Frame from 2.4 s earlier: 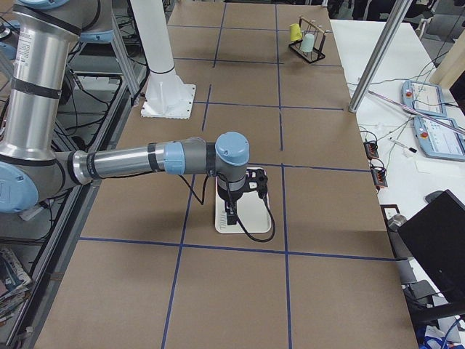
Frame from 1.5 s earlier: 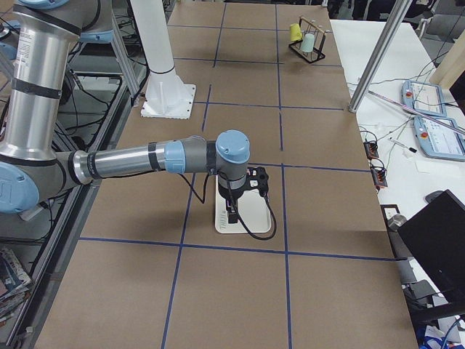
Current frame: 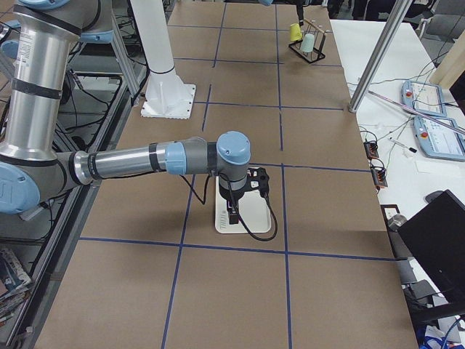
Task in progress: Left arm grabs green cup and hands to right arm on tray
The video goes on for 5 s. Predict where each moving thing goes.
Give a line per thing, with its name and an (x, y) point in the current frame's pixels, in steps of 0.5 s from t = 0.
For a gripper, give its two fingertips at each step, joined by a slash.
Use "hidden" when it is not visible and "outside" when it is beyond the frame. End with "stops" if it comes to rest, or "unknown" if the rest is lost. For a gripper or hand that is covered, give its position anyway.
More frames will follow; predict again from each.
pale green cup: (307, 43) (307, 43) (307, 43) (307, 43) (307, 43) (308, 39) (309, 35) (308, 32) (301, 33) (294, 35) (279, 45)
robot's left gripper: (300, 22)/(301, 28) (312, 28)/(313, 36) (313, 33)/(314, 41) (310, 37)/(311, 45) (309, 39)/(310, 46) (309, 39)/(310, 47) (310, 39)/(310, 44) (310, 22)/(312, 27) (307, 14)/(310, 18) (296, 30)/(300, 32) (278, 47)/(282, 47)
robot's right gripper: (230, 197)/(233, 221) (230, 197)/(233, 220) (230, 197)/(233, 221) (230, 197)/(233, 221) (230, 197)/(233, 221) (230, 197)/(233, 221) (230, 197)/(233, 220) (230, 197)/(233, 221) (237, 192)/(239, 215) (249, 167)/(250, 189) (254, 130)/(252, 152)

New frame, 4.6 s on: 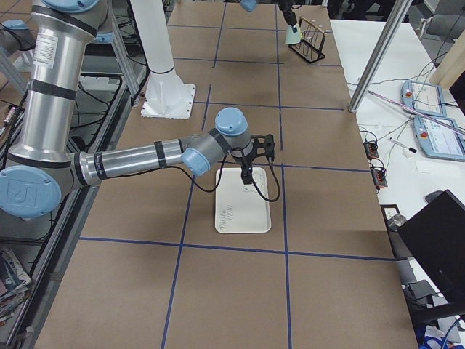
pale green cup: (293, 35) (275, 48) (260, 55) (249, 56) (242, 54) (235, 52) stops
robot's left gripper: (293, 33)/(296, 35) (274, 50)/(279, 49) (257, 58)/(262, 54) (251, 57)/(256, 50) (246, 54)/(251, 46) (237, 55)/(242, 47) (232, 56)/(237, 47) (231, 55)/(237, 46) (231, 54)/(237, 46) (231, 54)/(237, 46) (231, 54)/(239, 42)
robot's right gripper: (251, 159)/(251, 181) (255, 121)/(253, 142) (249, 86)/(247, 108) (238, 58)/(237, 78) (226, 45)/(226, 64) (226, 42)/(226, 61) (229, 37)/(229, 56) (232, 35)/(232, 54) (234, 35)/(233, 50) (234, 39)/(234, 45) (234, 42)/(234, 43)

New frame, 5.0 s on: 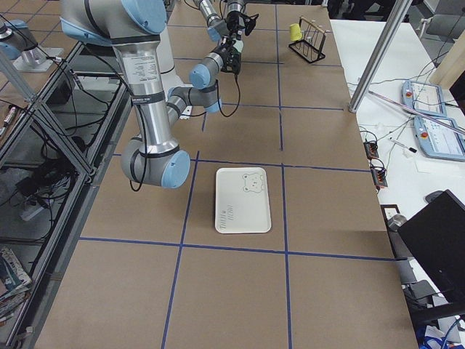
pale green cup: (235, 49) (242, 58) (248, 66) (256, 88) (265, 125) (263, 147) (260, 165) (256, 173) (252, 180) (249, 184) (246, 187)
robot's left gripper: (231, 54)/(239, 42) (240, 50)/(249, 38) (262, 53)/(271, 44) (274, 47)/(281, 47) (272, 24)/(271, 31) (269, 2)/(264, 10) outside outside outside stops
robot's right gripper: (235, 42)/(235, 43) (235, 45)/(235, 46) (240, 53)/(240, 54) (260, 81)/(260, 82) (267, 119)/(267, 119) (263, 143)/(263, 143) (258, 161)/(258, 162) (252, 171)/(252, 172) (251, 173)/(251, 174) (246, 177)/(246, 178) (244, 180)/(244, 181)

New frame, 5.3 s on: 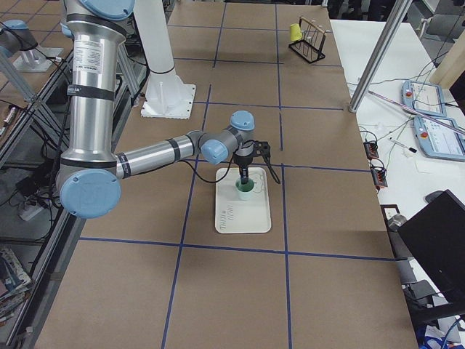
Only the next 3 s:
robot's right gripper: (243, 175)/(244, 183) (247, 165)/(249, 183) (243, 186)/(248, 208) (229, 206)/(231, 230) stops

